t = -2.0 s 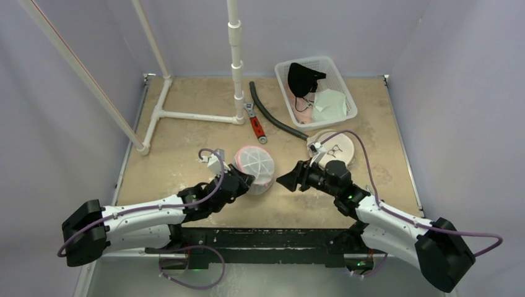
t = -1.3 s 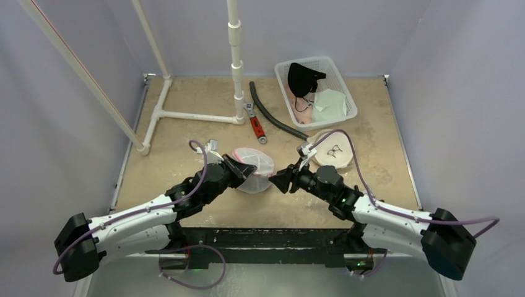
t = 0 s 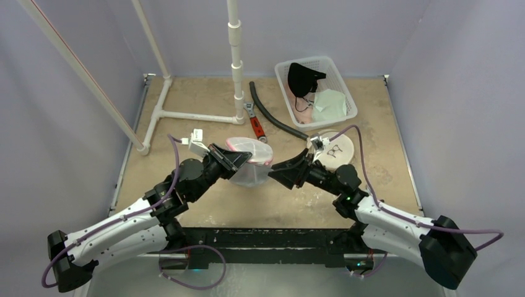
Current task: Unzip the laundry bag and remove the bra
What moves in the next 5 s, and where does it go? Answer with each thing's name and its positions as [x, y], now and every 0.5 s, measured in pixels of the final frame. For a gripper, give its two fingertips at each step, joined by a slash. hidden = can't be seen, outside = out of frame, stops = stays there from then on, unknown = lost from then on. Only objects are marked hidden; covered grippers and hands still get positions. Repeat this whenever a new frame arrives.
white mesh laundry bag with pink trim: [249, 162] [249, 163] [249, 164] [249, 164] [248, 164] [248, 164] [248, 164] [264, 164] [285, 164] [293, 165] [294, 166]
robot's left gripper: [250, 153]/[250, 153] [250, 153]/[250, 153] [249, 153]/[250, 153] [250, 153]/[250, 153] [250, 153]/[250, 153] [250, 153]/[250, 153] [249, 153]/[249, 153] [247, 153]/[248, 153] [248, 153]/[259, 147] [260, 169]/[271, 160] [279, 170]/[288, 160]
robot's right gripper: [268, 172]/[271, 166] [266, 172]/[268, 166] [266, 171]/[268, 166] [265, 169]/[266, 165] [265, 167]/[266, 164] [266, 166]/[266, 165] [266, 167]/[266, 167] [274, 157]/[274, 157] [292, 157]/[292, 157] [291, 167]/[291, 167] [291, 165]/[291, 165]

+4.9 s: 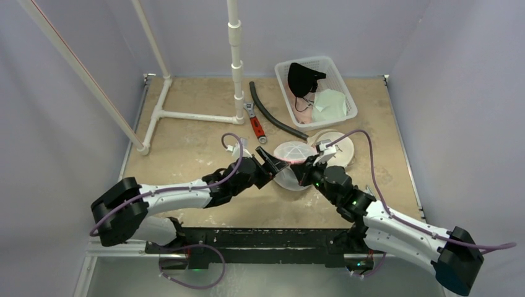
white mesh laundry bag with pink trim: [294, 166] [294, 166] [284, 161] [271, 159] [270, 160] [272, 162] [273, 162] [273, 162] [272, 160] [263, 156] [262, 156]
robot's left gripper: [275, 173]/[286, 163] [285, 163]/[291, 156] [283, 154]/[283, 153] [263, 150]/[264, 150] [254, 144]/[263, 141] [262, 160]/[272, 153] [280, 162]/[293, 150] [285, 160]/[295, 151] [284, 155]/[285, 155] [265, 151]/[265, 151] [251, 155]/[252, 155]

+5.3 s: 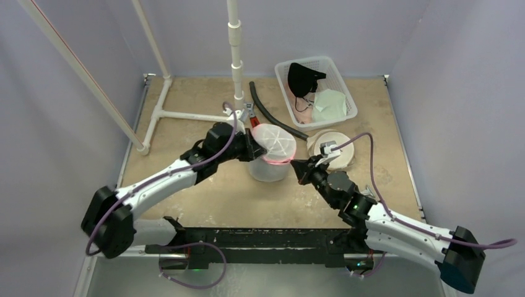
white mesh laundry bag with pink trim: [271, 153] [286, 154] [292, 155] [292, 155] [292, 155] [281, 154] [269, 152] [267, 150] [264, 160] stops
robot's left gripper: [264, 150]/[265, 150] [254, 149]/[268, 147] [281, 159]/[297, 154] [283, 175]/[298, 166] [281, 169]/[290, 162] [284, 157]/[284, 157] [260, 147]/[260, 147] [257, 147]/[258, 146] [244, 148]/[255, 142] [268, 165]/[285, 158] [274, 159]/[289, 153]

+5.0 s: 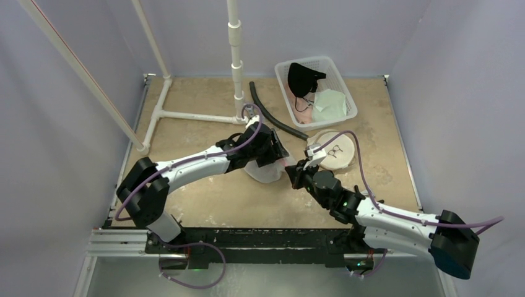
white mesh laundry bag with pink trim: [266, 161] [266, 159] [266, 162] [267, 162] [267, 162] [267, 160] [263, 153] [263, 164] [263, 180] [263, 188] [263, 188]
navy blue bra: hidden hidden hidden hidden [264, 157] [262, 156] hidden hidden [253, 162] stops
robot's left gripper: [276, 159]/[287, 154] [275, 154]/[275, 154] [264, 157]/[277, 152] [242, 140]/[258, 137] [267, 145]/[282, 144] [278, 146]/[279, 146] [273, 134]/[274, 134] [276, 171]/[277, 175] [266, 180]/[273, 200] [239, 153]/[255, 157] [240, 165]/[253, 166]
robot's right gripper: [286, 167]/[286, 167] [285, 166]/[285, 166] [275, 173]/[290, 166] [281, 170]/[298, 165] [289, 168]/[305, 165] [292, 171]/[307, 167] [298, 165]/[313, 163] [311, 154]/[327, 156] [301, 157]/[318, 157] [276, 168]/[287, 165] [264, 164]/[275, 162]

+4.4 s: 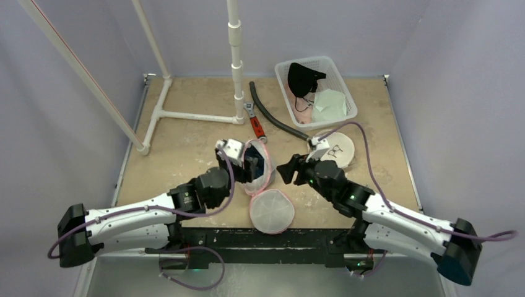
robot's left gripper: [242, 153]/[257, 159] [241, 164]/[255, 165] [236, 166]/[242, 166] [231, 164]/[232, 164] [230, 171]/[231, 171] [238, 170]/[239, 170] [239, 170]/[240, 170] [239, 170]/[240, 170] [239, 171]/[240, 171] [236, 173]/[248, 172] [239, 176]/[240, 176]
robot's right gripper: [278, 166]/[291, 163] [266, 165]/[277, 162] [267, 162]/[268, 162] [275, 148]/[275, 148] [284, 162]/[285, 162] [270, 160]/[281, 155] [252, 175]/[270, 166] [244, 171]/[262, 163] [251, 171]/[267, 165] stops

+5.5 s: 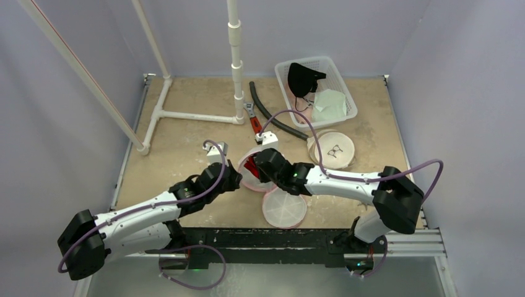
white mesh laundry bag with pink trim: [271, 186] [270, 187] [270, 188] [270, 189] [262, 190] [257, 191] stops
navy blue bra: [260, 167] [258, 169] [256, 171] [254, 174] [260, 158] [281, 133] [287, 133] [288, 133] [289, 134] [288, 135] [272, 132]
robot's left gripper: [240, 175]/[241, 175] [239, 175]/[239, 175] [239, 174]/[239, 174] [241, 168]/[242, 167] [232, 167]/[233, 166] [222, 149]/[239, 150] [260, 146]/[277, 160] [270, 138]/[287, 151] [276, 139]/[277, 140] [268, 133]/[269, 133] [256, 129]/[257, 129]
robot's right gripper: [260, 168]/[260, 168] [263, 162]/[263, 162] [270, 153]/[270, 153] [254, 173]/[254, 173] [264, 155]/[264, 155] [285, 129]/[285, 129] [290, 123]/[290, 123] [286, 125]/[286, 126] [284, 126]/[284, 126] [282, 125]/[302, 125] [307, 146]/[325, 137]

